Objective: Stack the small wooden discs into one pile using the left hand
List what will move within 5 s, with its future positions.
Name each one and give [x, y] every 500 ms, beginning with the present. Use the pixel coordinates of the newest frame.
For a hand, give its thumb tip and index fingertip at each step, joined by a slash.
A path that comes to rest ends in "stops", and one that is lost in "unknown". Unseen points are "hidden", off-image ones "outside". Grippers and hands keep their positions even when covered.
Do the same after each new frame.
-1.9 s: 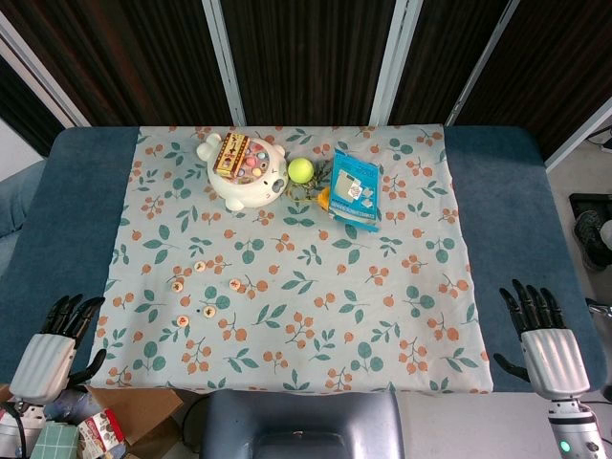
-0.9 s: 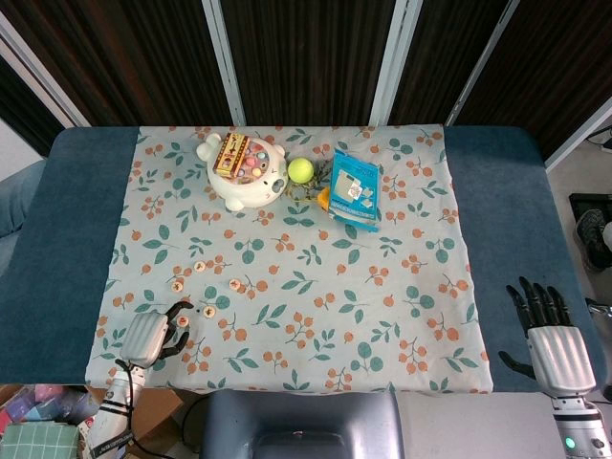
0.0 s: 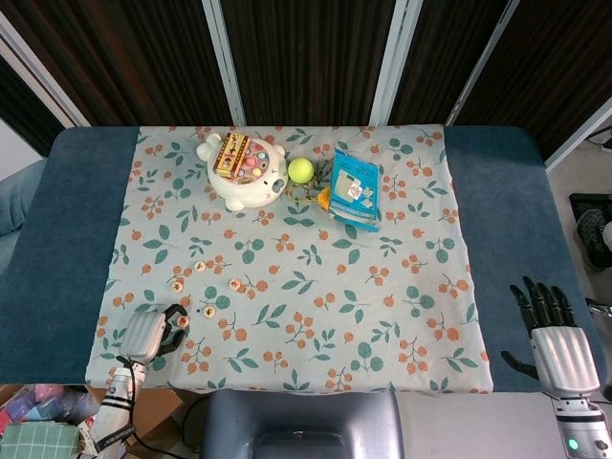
small wooden disc: [183, 321] [182, 319] [186, 312] [203, 311] stops
left hand: [183, 331]/[185, 315] [182, 327]/[184, 313] [185, 318]/[187, 304] [202, 318]/[204, 304] [205, 318]/[207, 303] [205, 318]/[208, 301] [188, 300]/[191, 282] [179, 292]/[181, 275] [179, 295]/[181, 279] stops

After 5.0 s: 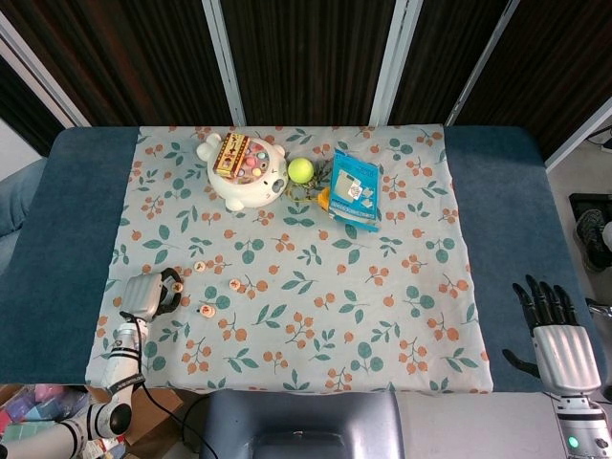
small wooden disc: [178, 287] [189, 289] [204, 302] [203, 307] stops
left hand: [179, 294]/[180, 281] [189, 296]/[191, 281] [203, 310]/[207, 296] [201, 315]/[205, 300] [204, 316]/[207, 302] [204, 316]/[208, 301] [204, 309]/[208, 292] [191, 278]/[193, 261] [194, 275]/[196, 259] stops

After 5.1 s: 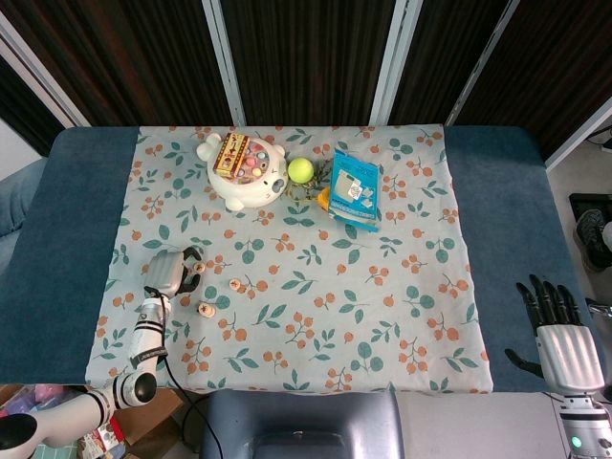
small wooden disc: [199, 268] [199, 269] [202, 268] [215, 290] [212, 304] [208, 305] stops
left hand: [198, 275]/[200, 259] [198, 275]/[199, 262] [201, 274]/[202, 261] [214, 297]/[217, 282] [210, 311]/[214, 297] [205, 312]/[208, 297] [204, 314]/[208, 298] [204, 314]/[209, 295] [214, 316]/[221, 297] [214, 317]/[221, 299] [208, 317]/[213, 301]

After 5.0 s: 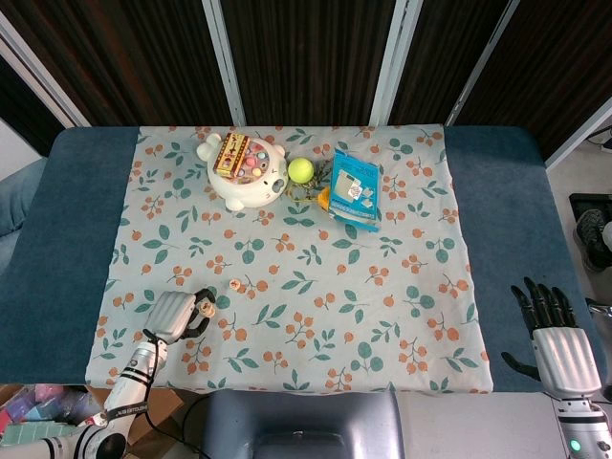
small wooden disc: [234, 284] [234, 284] [234, 284] [234, 284] [234, 284] [234, 284] [234, 284] [235, 285] [235, 288] [234, 285] [217, 294]
left hand: [208, 317]/[213, 301] [205, 318]/[210, 301] [208, 310]/[217, 287] [219, 289]/[223, 272] [221, 288]/[226, 272] [227, 292]/[231, 275] [229, 294]/[233, 277] [231, 293]/[235, 278] [233, 294]/[235, 281] [232, 292]/[234, 278] [214, 300]/[218, 286]

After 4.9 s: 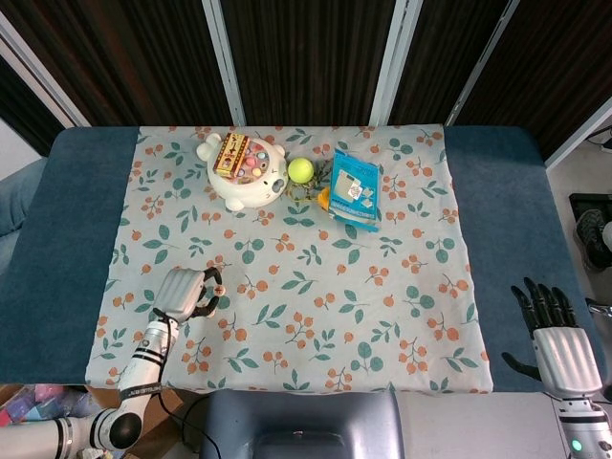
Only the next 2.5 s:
small wooden disc: [219, 291] [208, 306] stops
left hand: [216, 297]/[220, 283] [205, 313]/[208, 298] [202, 312]/[206, 297] [201, 312]/[205, 297] [201, 311]/[208, 290] [130, 325]/[125, 275]

